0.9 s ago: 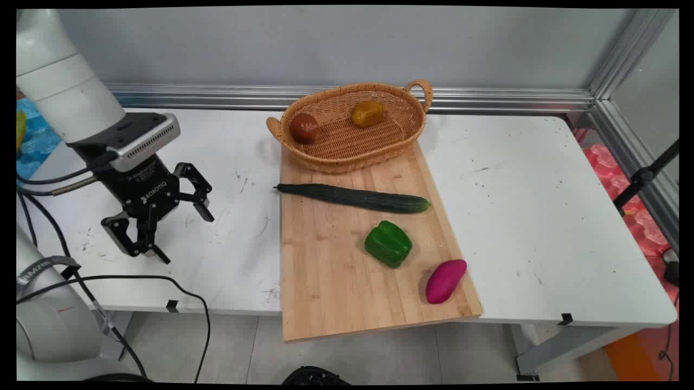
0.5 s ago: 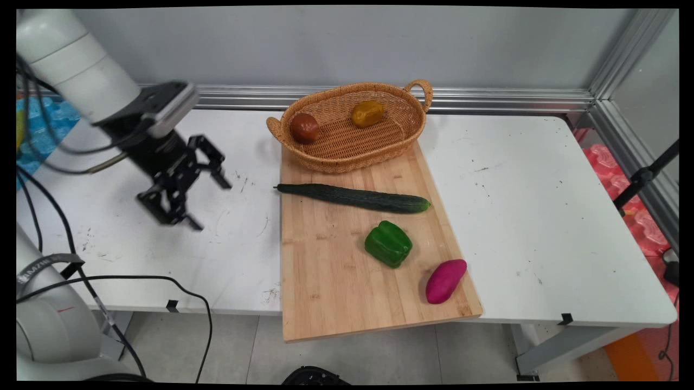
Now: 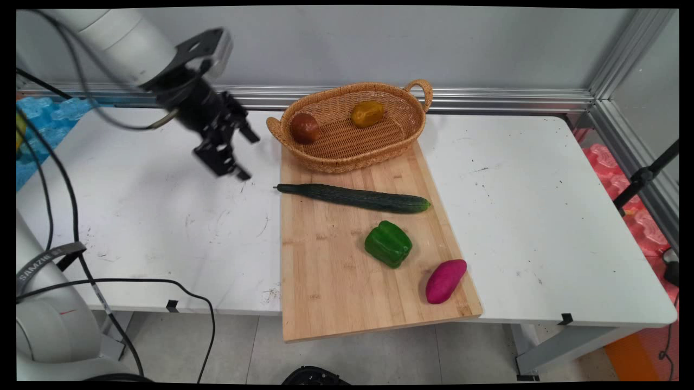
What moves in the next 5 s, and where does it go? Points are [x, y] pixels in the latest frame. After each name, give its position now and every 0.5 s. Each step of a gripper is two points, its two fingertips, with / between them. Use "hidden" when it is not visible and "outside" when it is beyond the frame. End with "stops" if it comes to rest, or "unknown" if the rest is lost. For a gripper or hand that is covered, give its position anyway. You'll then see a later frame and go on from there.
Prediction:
yellow potato: [368, 114] [368, 114] [368, 114] [368, 114] [368, 114] [369, 114] [369, 111] [364, 106] [357, 116] [349, 128] [332, 164]
robot gripper: [246, 178]/[256, 140] [293, 128]/[288, 104] [330, 104]/[320, 89] [353, 106]/[343, 93] [368, 115]/[358, 101] [376, 121]/[367, 107] [374, 118]/[368, 106] [368, 113]/[362, 100] [356, 126]/[353, 108] [345, 141]/[345, 117] [324, 177]/[334, 154]

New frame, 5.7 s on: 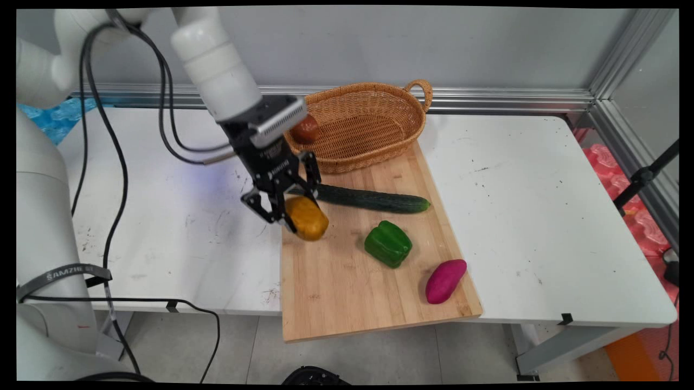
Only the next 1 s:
yellow potato: [306, 218] [319, 244] [324, 256]
robot gripper: [295, 231]/[317, 207] [307, 256]/[332, 236] [310, 269]/[340, 246]

